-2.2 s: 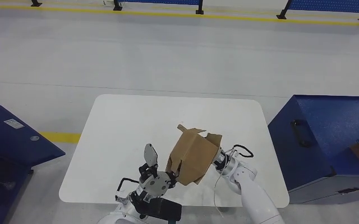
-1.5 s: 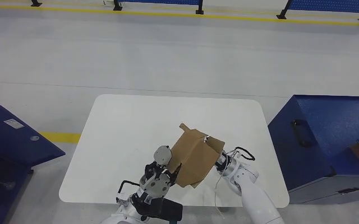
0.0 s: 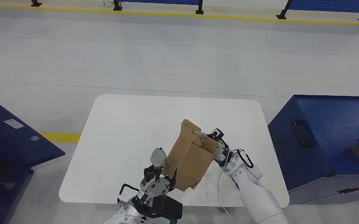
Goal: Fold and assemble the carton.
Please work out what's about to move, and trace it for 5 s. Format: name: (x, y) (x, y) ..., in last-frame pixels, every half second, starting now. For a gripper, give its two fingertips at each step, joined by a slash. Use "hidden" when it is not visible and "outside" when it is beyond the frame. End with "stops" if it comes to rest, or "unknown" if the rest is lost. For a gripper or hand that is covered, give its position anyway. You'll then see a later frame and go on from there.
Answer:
brown cardboard carton: (190, 157) (189, 158) (187, 158) (186, 160) (174, 152) (172, 153) (169, 152) (177, 159) (182, 155) (187, 155) (195, 153)
robot's left gripper: (161, 147)/(186, 165) (160, 147)/(185, 165) (166, 148)/(182, 159) (173, 153)/(174, 154) (165, 149)/(166, 149) (164, 147)/(165, 148) (161, 145)/(161, 145) (167, 147)/(167, 148) (172, 142)/(172, 142) (176, 142)/(176, 142) (188, 151)/(188, 151)
robot's right gripper: (193, 129)/(193, 130) (192, 130)/(192, 130) (191, 131)/(191, 131) (191, 131)/(190, 132) (206, 123)/(188, 142) (221, 120)/(200, 143) (220, 135)/(206, 143) (220, 135)/(206, 143) (220, 135)/(206, 143) (249, 119)/(221, 133) (238, 115)/(214, 144)

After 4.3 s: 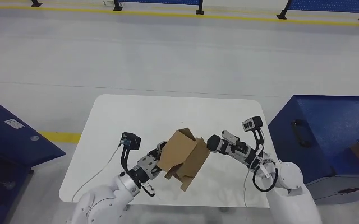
brown cardboard carton: (184, 156) (192, 154) (198, 152) (198, 155) (197, 158) (196, 161) (196, 161) (195, 158) (194, 153) (194, 148) (192, 151)
robot's left gripper: (173, 144)/(173, 144) (184, 148)/(184, 148) (187, 152)/(187, 151) (186, 153)/(186, 153) (185, 159)/(185, 159) (187, 166)/(187, 165) (186, 166)/(186, 165) (187, 167)/(187, 167) (188, 168)/(188, 168) (169, 163)/(167, 139) (156, 148)/(140, 129)
robot's right gripper: (225, 131)/(208, 140) (251, 113)/(222, 138) (228, 120)/(207, 152) (240, 120)/(216, 153) (238, 123)/(213, 155) (226, 120)/(203, 152) (217, 127)/(201, 154) (206, 135)/(197, 151) (199, 145)/(198, 147) (198, 138)/(198, 138) (195, 141)/(194, 141)

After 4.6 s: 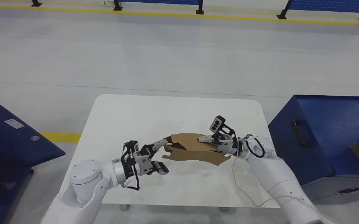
brown cardboard carton: (194, 147) (191, 152) (189, 156) (190, 154) (189, 156) (189, 157) (190, 155) (204, 143) (195, 143) (197, 141) (197, 138)
robot's left gripper: (168, 166)/(166, 138) (156, 148)/(140, 129) (164, 149)/(164, 133) (165, 150)/(168, 134) (171, 152)/(174, 139) (173, 150)/(177, 136) (167, 144)/(167, 130) (137, 135)/(128, 122) (154, 154)/(168, 142) (159, 154)/(174, 141) (159, 152)/(172, 137)
robot's right gripper: (197, 138)/(197, 138) (194, 141)/(194, 141) (192, 151)/(191, 151) (194, 149)/(193, 149) (188, 152)/(188, 152) (192, 149)/(191, 149) (192, 149)/(192, 149) (211, 133)/(211, 133) (202, 136)/(201, 137) (204, 132)/(203, 132) (204, 131)/(204, 131)

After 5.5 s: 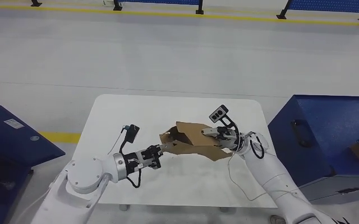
brown cardboard carton: (195, 140) (197, 134) (196, 133) (195, 138) (198, 138) (202, 134) (202, 138) (201, 142) (201, 144) stops
robot's left gripper: (161, 158)/(174, 142) (156, 151)/(165, 133) (160, 155)/(172, 144) (166, 155)/(183, 142) (170, 160)/(188, 147) (162, 148)/(166, 134) (164, 154)/(175, 142) (171, 160)/(186, 147) (174, 161)/(193, 148) (162, 151)/(177, 136) (159, 149)/(174, 132)
robot's right gripper: (202, 130)/(202, 130) (205, 125)/(205, 125) (202, 124)/(202, 124) (201, 129)/(200, 129) (199, 130)/(199, 131) (207, 120)/(207, 120) (208, 120)/(207, 120) (203, 128)/(202, 129) (203, 129)/(203, 129) (204, 131)/(204, 131) (208, 131)/(208, 131)

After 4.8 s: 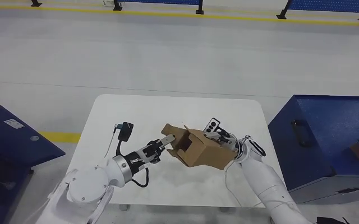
brown cardboard carton: (200, 148) (205, 139) (201, 142) (198, 145) (195, 142) (193, 143) (191, 146) stops
robot's left gripper: (159, 151)/(174, 134) (157, 149)/(168, 134) (164, 156)/(178, 144) (164, 159)/(181, 145) (163, 157)/(178, 140) (163, 152)/(181, 141) (162, 150)/(180, 136) (168, 146)/(178, 139) (168, 146)/(177, 139) (168, 146)/(176, 140) (171, 146)/(177, 142)
robot's right gripper: (205, 133)/(204, 134) (212, 125)/(212, 125) (206, 128)/(206, 129) (203, 133)/(202, 133) (199, 131)/(199, 131) (195, 136)/(194, 136) (193, 138)/(193, 138) stops

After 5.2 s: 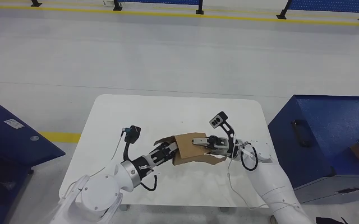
brown cardboard carton: (191, 148) (193, 147) (198, 143) (195, 147) (198, 148) (201, 149) (202, 150) (204, 150) (205, 150) (201, 146) (199, 144)
robot's left gripper: (172, 146)/(178, 142) (174, 146)/(180, 142) (163, 141)/(169, 134) (154, 136)/(162, 130) (164, 146)/(174, 141) (170, 149)/(183, 144) (174, 150)/(186, 145) (171, 148)/(184, 143) (174, 151)/(188, 146) (168, 150)/(185, 143) (168, 150)/(185, 143)
robot's right gripper: (192, 140)/(192, 140) (193, 139)/(193, 139) (204, 127)/(204, 128) (194, 133)/(194, 133) (197, 132)/(197, 132) (197, 132)/(197, 133) (198, 134)/(198, 134) (201, 133)/(201, 134) (202, 135)/(201, 135) (201, 134)/(201, 134) (193, 133)/(193, 133)

